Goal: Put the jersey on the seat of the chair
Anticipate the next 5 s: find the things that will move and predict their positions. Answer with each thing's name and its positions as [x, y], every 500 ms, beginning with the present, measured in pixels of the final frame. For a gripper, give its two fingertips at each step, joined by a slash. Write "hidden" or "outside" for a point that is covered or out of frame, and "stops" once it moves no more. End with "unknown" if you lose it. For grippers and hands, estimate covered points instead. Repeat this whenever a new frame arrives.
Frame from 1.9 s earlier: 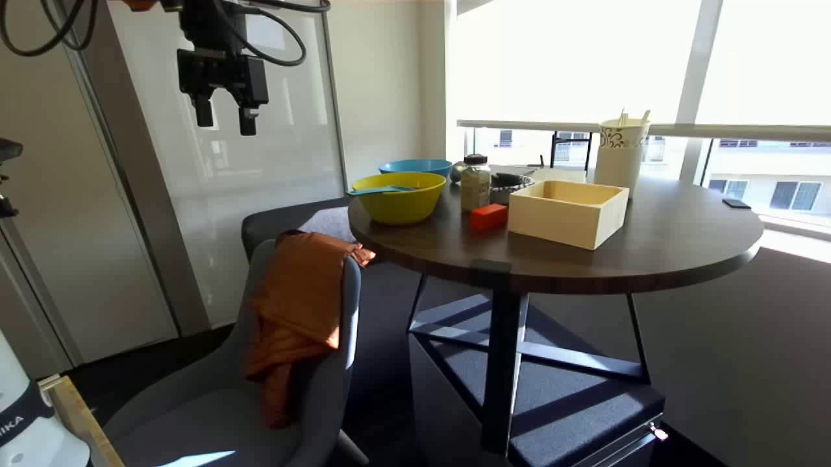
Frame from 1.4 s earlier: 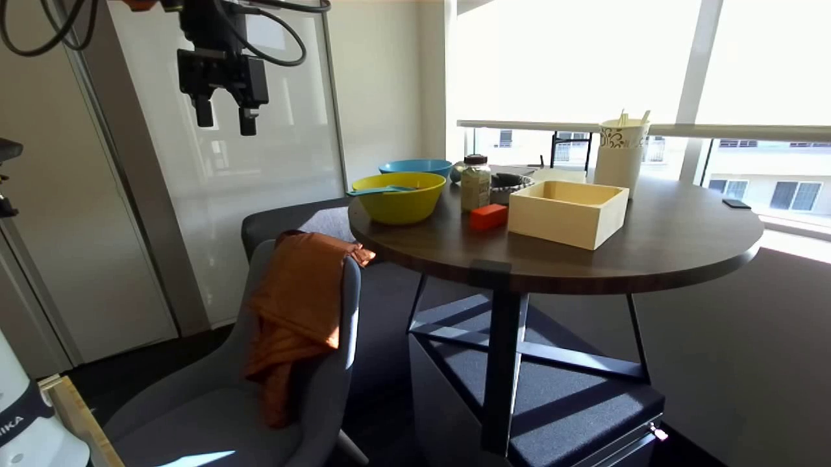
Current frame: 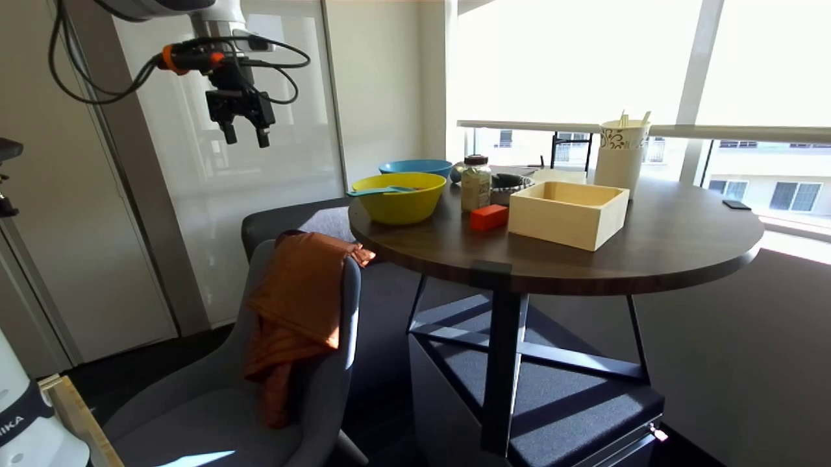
gripper: [263, 146]/[233, 143] [282, 183]/[258, 182] [281, 184]/[259, 181] [289, 186]/[279, 177] [288, 204]/[282, 196] [292, 205]/[287, 196] [305, 212]/[305, 199] [307, 225]/[308, 211] [296, 237]/[296, 225] [292, 230]/[292, 225] [293, 227]/[293, 227]

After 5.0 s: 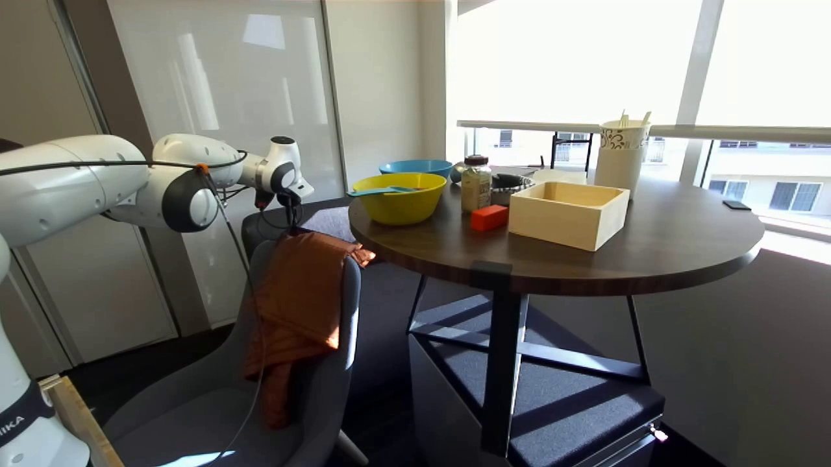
rust-orange jersey: [299, 311] [296, 303] [294, 301] [293, 300] [293, 290] [293, 279] [292, 275] [289, 272] [283, 267] [279, 275] [277, 283]
gripper: [293, 227]/[293, 227] [281, 207]/[281, 206] [272, 201]/[273, 200] [273, 202]/[273, 201] [275, 184]/[275, 184] [280, 157]/[280, 156] [278, 151]/[278, 151] [271, 150]/[272, 150] [244, 131]/[244, 131] [239, 120]/[239, 120] [237, 125]/[237, 125]

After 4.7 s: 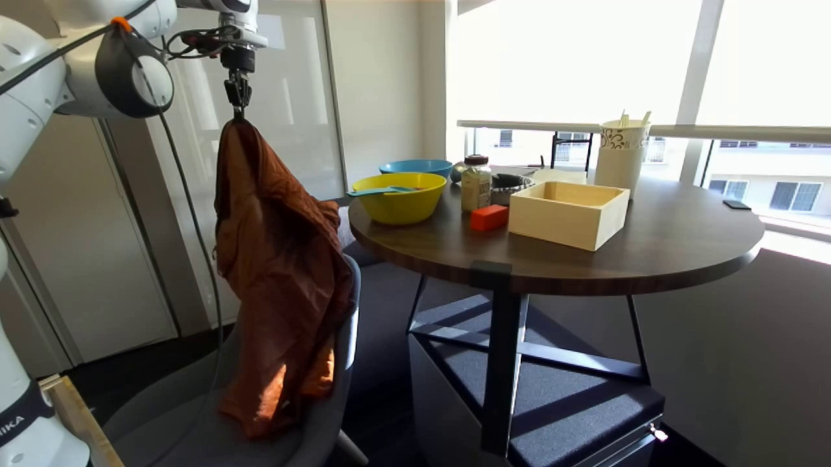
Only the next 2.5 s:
rust-orange jersey: [278, 278] [277, 286] [275, 295] [279, 335] [275, 379] [270, 392]
gripper: [239, 121]/[239, 121] [233, 126]/[234, 126] [225, 143]/[225, 143] [235, 168]/[237, 169] [240, 155]/[244, 157] unknown

